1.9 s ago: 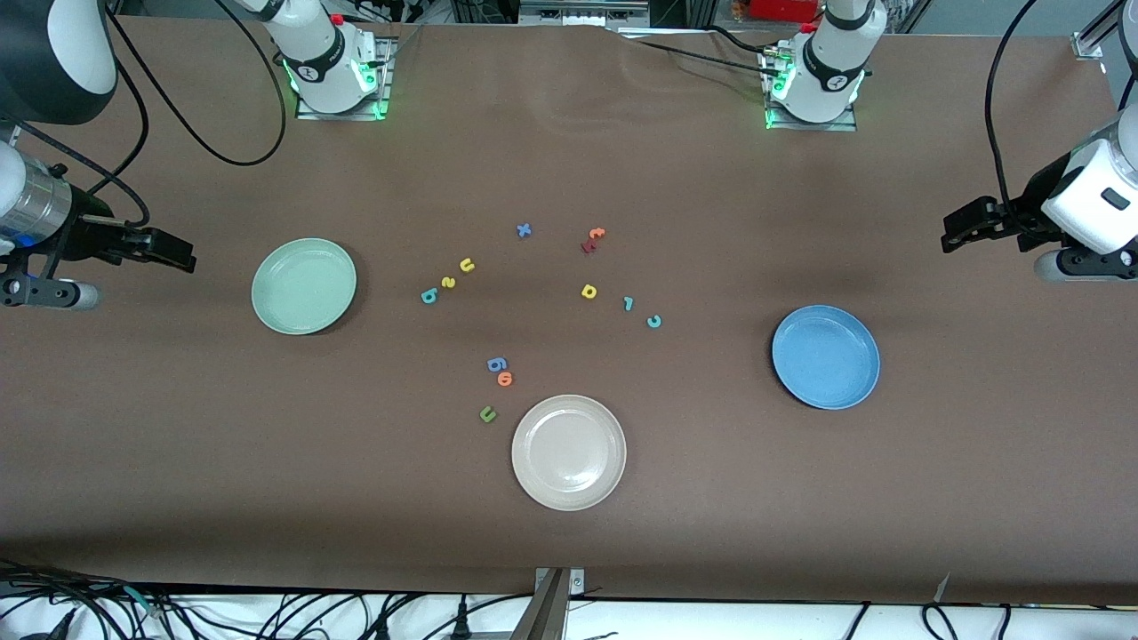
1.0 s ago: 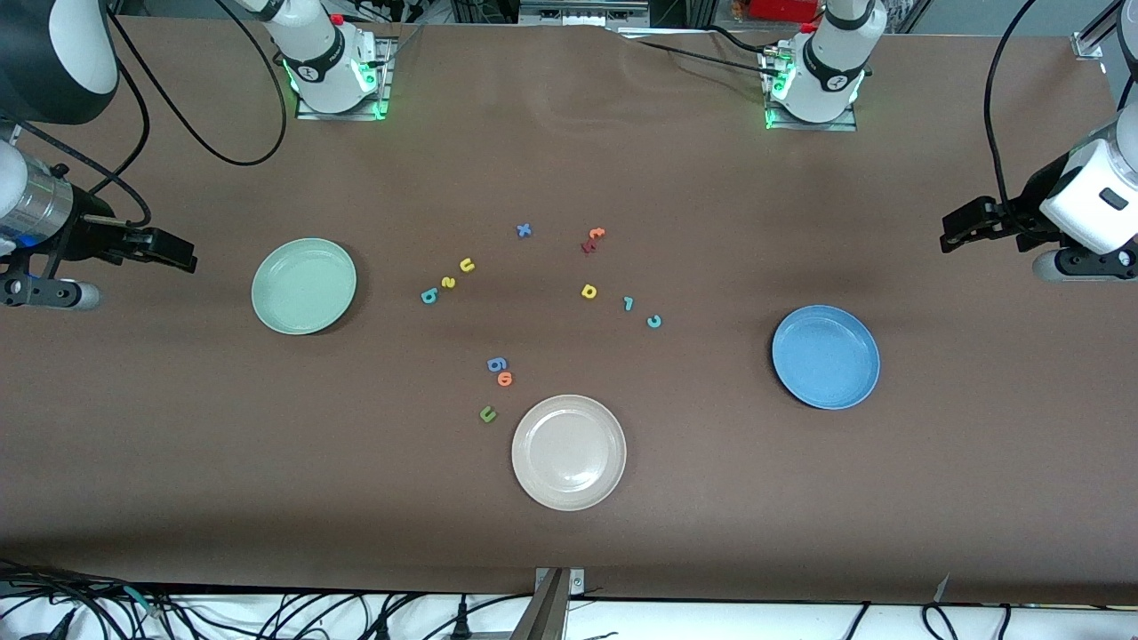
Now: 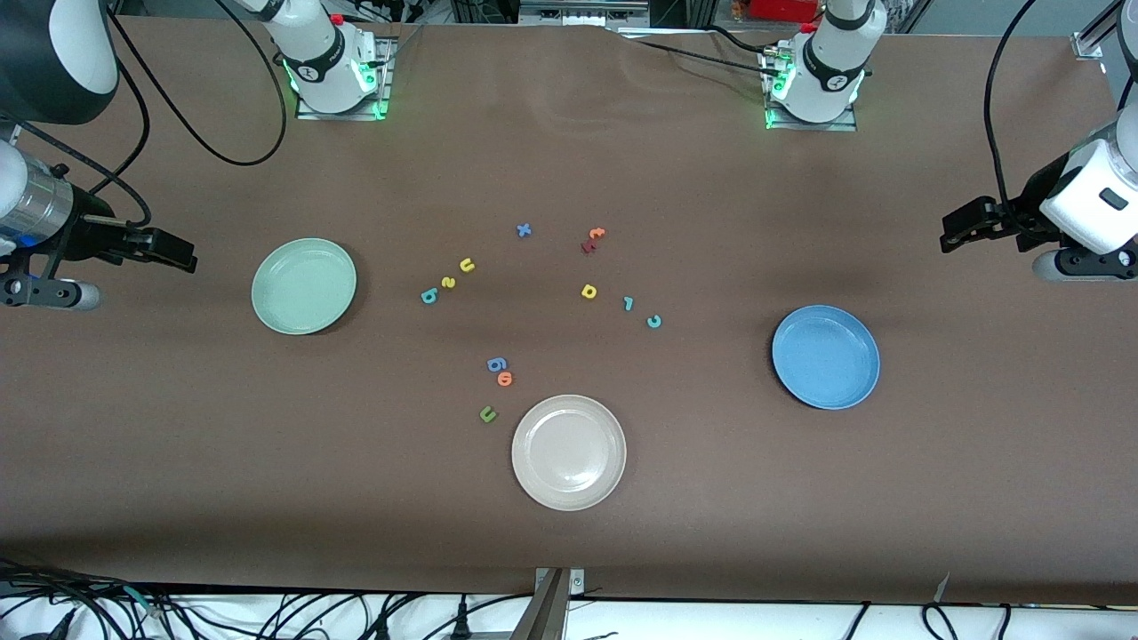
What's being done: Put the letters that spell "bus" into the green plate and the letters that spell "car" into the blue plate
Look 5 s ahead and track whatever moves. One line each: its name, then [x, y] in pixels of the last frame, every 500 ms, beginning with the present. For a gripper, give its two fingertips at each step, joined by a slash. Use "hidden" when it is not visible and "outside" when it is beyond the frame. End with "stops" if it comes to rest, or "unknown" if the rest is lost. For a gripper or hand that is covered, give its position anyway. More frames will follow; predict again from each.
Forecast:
robot's left gripper: [944, 245]/[1015, 244] [944, 245]/[1015, 244] [943, 245]/[1014, 245] [929, 246]/[999, 247] [926, 248]/[996, 250] [939, 250]/[1010, 250] [934, 250]/[1005, 251] [926, 253]/[997, 254] [909, 251]/[979, 259] [806, 254]/[870, 272] [728, 285]/[785, 308]
robot's right gripper: [127, 260]/[193, 267] [127, 260]/[193, 267] [127, 260]/[192, 267] [181, 258]/[243, 274] [293, 284]/[344, 312] [361, 293]/[401, 325] [392, 283]/[426, 313] [407, 279]/[438, 308] [410, 282]/[438, 310] [417, 287]/[439, 309] [422, 291]/[438, 306]

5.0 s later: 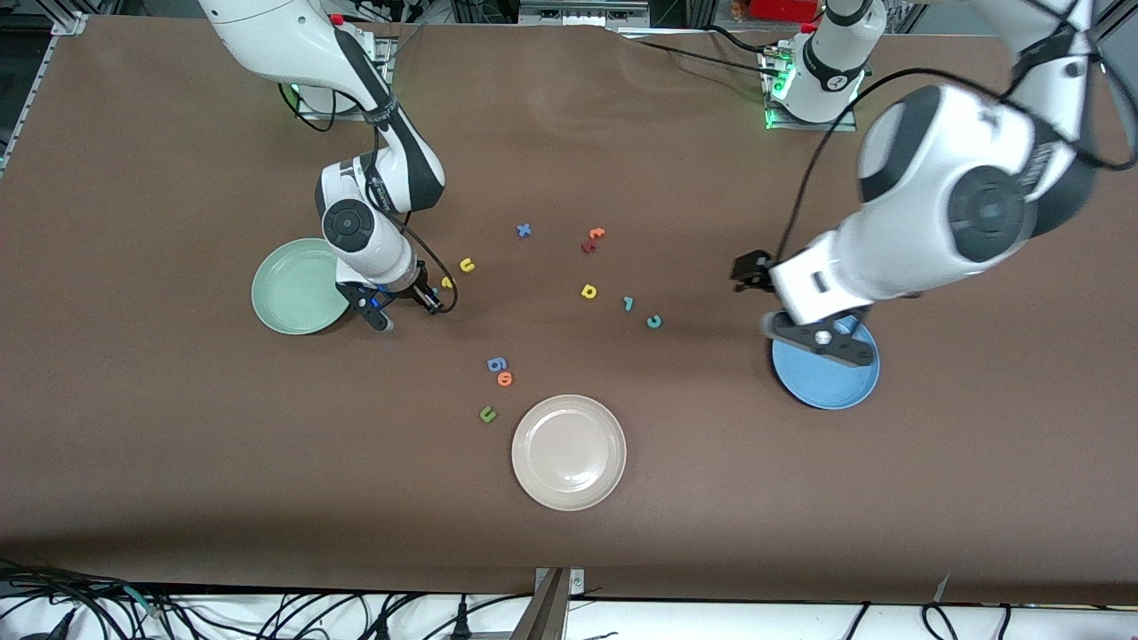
robot's left gripper: [740, 284]/[797, 306] [670, 287]/[724, 310] [617, 269]/[667, 291] [574, 254]/[622, 265] [570, 260]/[616, 269] [577, 281]/[620, 289] [576, 285]/[616, 293] [577, 285]/[610, 292] [579, 287]/[603, 291] stops
robot's right gripper: [422, 291]/[437, 307] [427, 292]/[440, 305] [429, 294]/[439, 303] [422, 292]/[431, 301] [339, 286]/[351, 294] [286, 281]/[299, 286] [285, 281]/[298, 284] [268, 281]/[302, 290] [294, 272]/[338, 292] [386, 266]/[422, 296] [416, 272]/[447, 302]

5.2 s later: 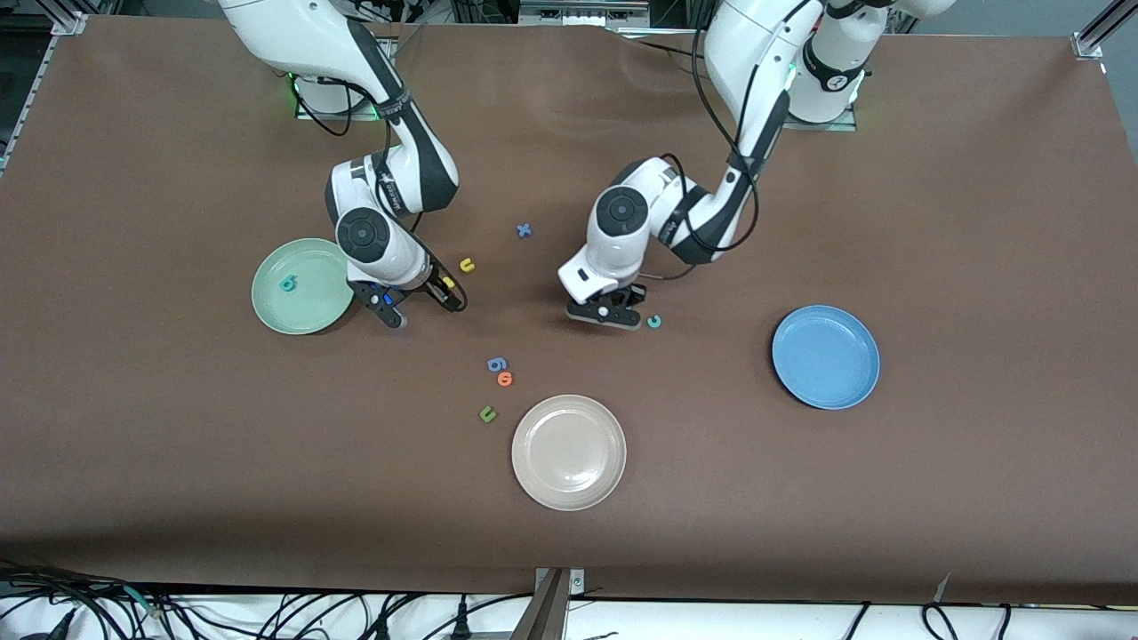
robot's left gripper: [597, 301]/[610, 303] [659, 334]/[673, 337] [746, 362]/[761, 367] [798, 357]/[813, 363] [819, 357]/[839, 364] [762, 336]/[810, 349] [655, 300]/[702, 307] [635, 313]/[680, 316] [630, 315]/[675, 318] [639, 318]/[682, 322] [643, 318]/[679, 323]
robot's right gripper: [421, 269]/[452, 299] [437, 273]/[462, 300] [441, 277]/[461, 298] [444, 279]/[460, 295] [446, 279]/[460, 294] [447, 276]/[461, 291] [450, 279]/[459, 288] [439, 277]/[448, 286] [335, 272]/[347, 279] [299, 274]/[312, 279] [295, 276]/[319, 285]

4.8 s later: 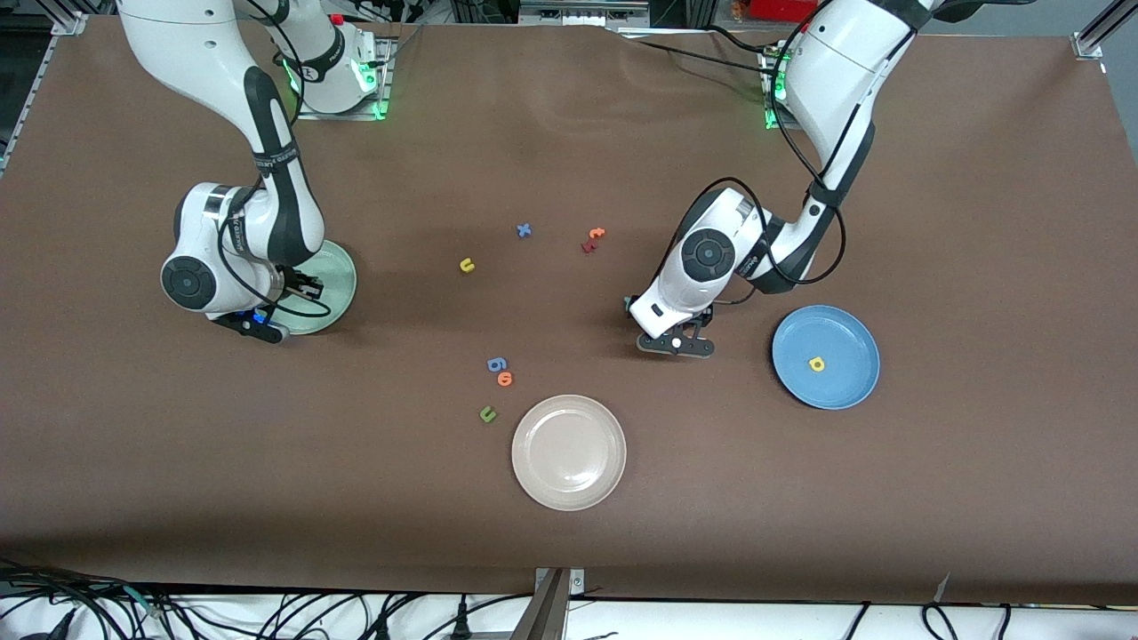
robot's left gripper: [641, 318]/[681, 323] [645, 318]/[676, 322] [645, 317]/[673, 321] [647, 318]/[669, 321] [650, 319]/[665, 321] [660, 322]/[673, 324] [734, 348]/[748, 352] [816, 349]/[831, 354] [816, 344]/[831, 350] [825, 348]/[843, 355] [794, 339]/[836, 350]
robot's right gripper: [301, 276]/[315, 281] [291, 268]/[333, 286] [390, 254]/[428, 280] [436, 263]/[466, 291] [451, 258]/[478, 288] [463, 254]/[486, 283] [465, 256]/[486, 280] [457, 249]/[477, 273] stops

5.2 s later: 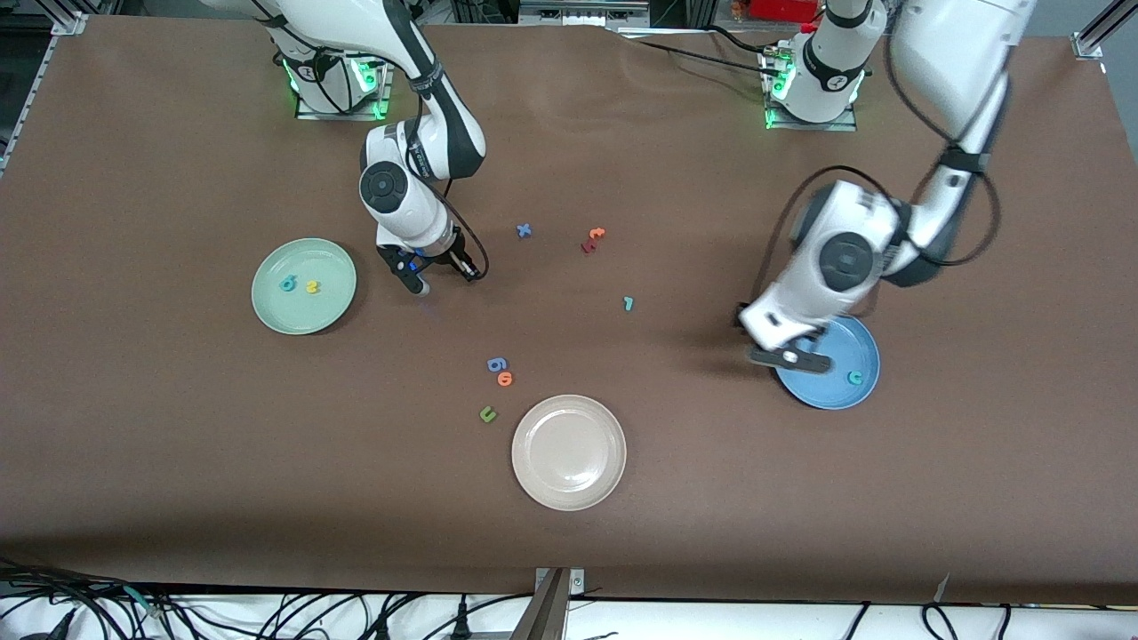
robot's left gripper: [747, 329]/[788, 336] [626, 288]/[664, 289] [612, 297]/[645, 297] [611, 295]/[640, 295] [614, 298]/[640, 298] [622, 300]/[635, 300] [624, 301]/[633, 301] [637, 311]/[645, 311] [728, 336]/[737, 338] [802, 349]/[811, 351] [803, 346]/[827, 352]
robot's right gripper: [463, 259]/[476, 274] [467, 262]/[474, 271] [435, 261]/[443, 270] [339, 269]/[350, 276] [316, 274]/[327, 279] [298, 272]/[330, 287] [238, 263]/[286, 283] [186, 241]/[242, 262] [190, 239]/[247, 259] [173, 256]/[230, 274] [119, 260]/[182, 269]

